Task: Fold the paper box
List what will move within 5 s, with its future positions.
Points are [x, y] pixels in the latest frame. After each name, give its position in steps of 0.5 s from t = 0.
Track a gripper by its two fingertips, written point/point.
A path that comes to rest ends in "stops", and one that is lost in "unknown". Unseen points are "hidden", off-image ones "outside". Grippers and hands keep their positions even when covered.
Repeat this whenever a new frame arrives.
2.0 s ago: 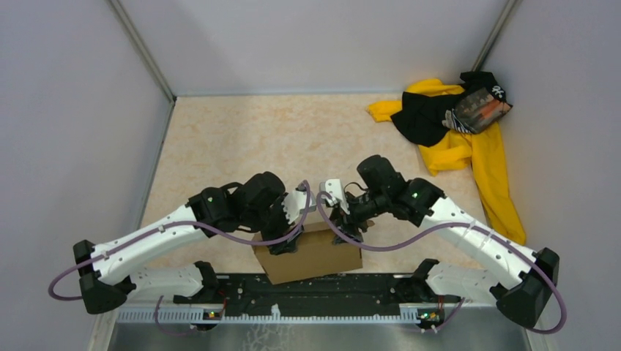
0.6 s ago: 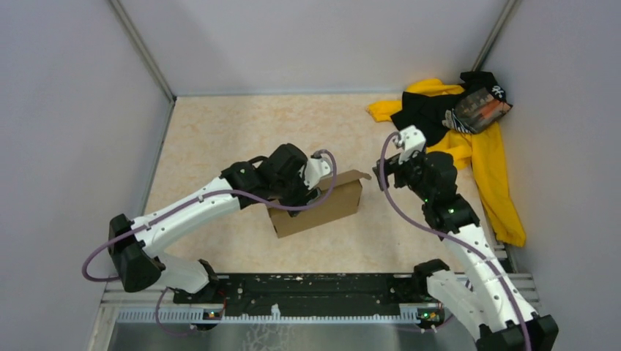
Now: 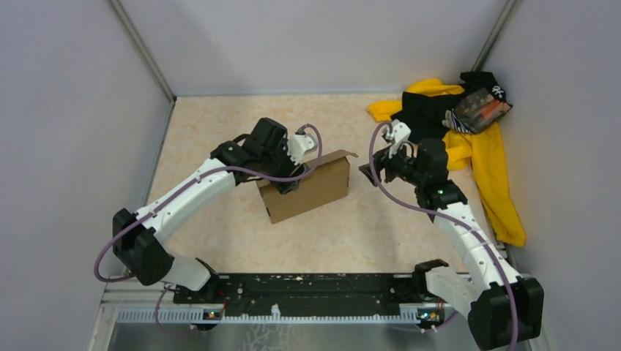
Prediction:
robot's right gripper: [360, 166]/[375, 153] [355, 165]/[365, 154] [356, 157]/[362, 150] [354, 159]/[360, 151] [352, 159]/[358, 151] [351, 158]/[356, 151] [350, 157]/[353, 153] [350, 159]/[354, 153] [353, 156]/[355, 154] stops

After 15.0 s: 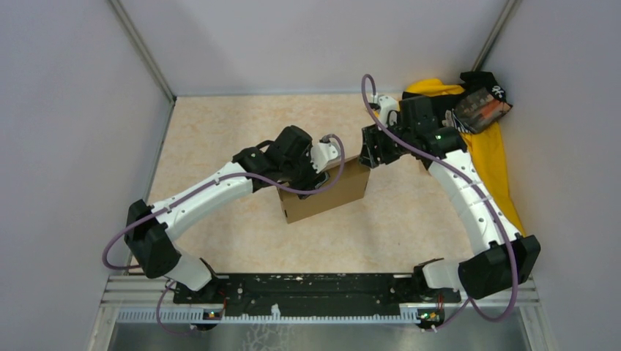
robot's left gripper: [308, 175]/[317, 192] [308, 175]/[317, 191] [308, 175]/[317, 191] [308, 175]/[318, 191] [308, 174]/[318, 189] [311, 174]/[326, 195] [307, 166]/[323, 188] [310, 175]/[310, 175] [294, 190]/[294, 190] [286, 207]/[286, 207] [288, 209]/[288, 209]
robot's right gripper: [360, 160]/[373, 154] [358, 151]/[369, 148] [362, 157]/[367, 156] [365, 165]/[368, 164] [365, 163]/[367, 162] [364, 165]/[366, 164] [364, 166]/[366, 165] [363, 166]/[365, 166] stops

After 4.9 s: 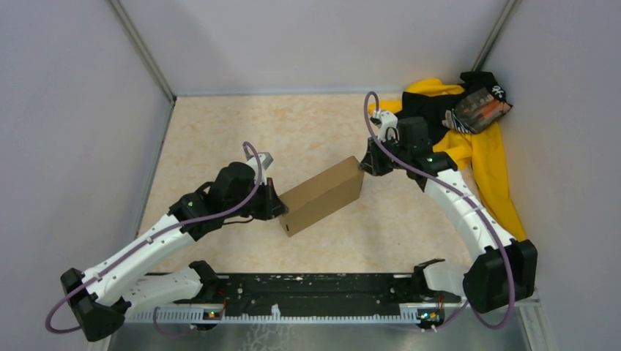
brown cardboard box: [320, 196] [321, 201] [288, 216] [288, 216] [289, 215] [291, 210] [294, 205] [306, 174] [316, 149] [316, 162] [315, 169]
robot's left gripper: [287, 210]/[287, 210] [293, 218]/[293, 218] [277, 243]/[280, 243] [234, 208]/[261, 201] [234, 227]/[237, 226] [232, 228]/[236, 226] [246, 212]/[250, 210] [268, 165]/[272, 163] [261, 156]/[280, 148] [245, 150]/[268, 144] [229, 166]/[254, 160]
robot's right gripper: [360, 167]/[361, 167] [360, 171]/[362, 171] [360, 231]/[361, 230] [342, 203]/[354, 202] [344, 208]/[355, 206] [339, 220]/[349, 219] [335, 216]/[345, 216] [347, 177]/[357, 178] [355, 157]/[369, 157] [363, 139]/[389, 137] [381, 174]/[409, 173]

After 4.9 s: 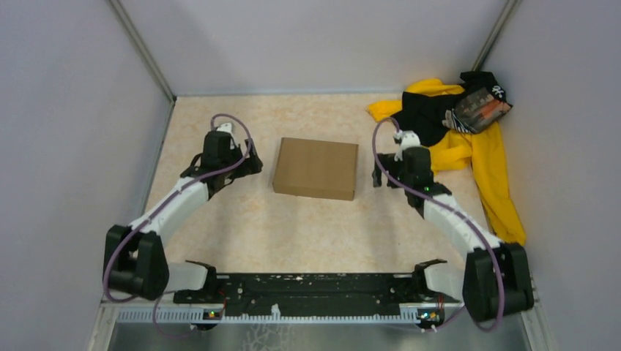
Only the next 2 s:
robot's left gripper: [235, 168]/[259, 162] [209, 175]/[234, 169] [207, 168]/[232, 166] [213, 167]/[238, 168] [213, 166]/[238, 167]
robot's right gripper: [375, 172]/[402, 170] [405, 175]/[434, 180] [406, 174]/[434, 180] [402, 167]/[431, 170] [402, 167]/[430, 170]

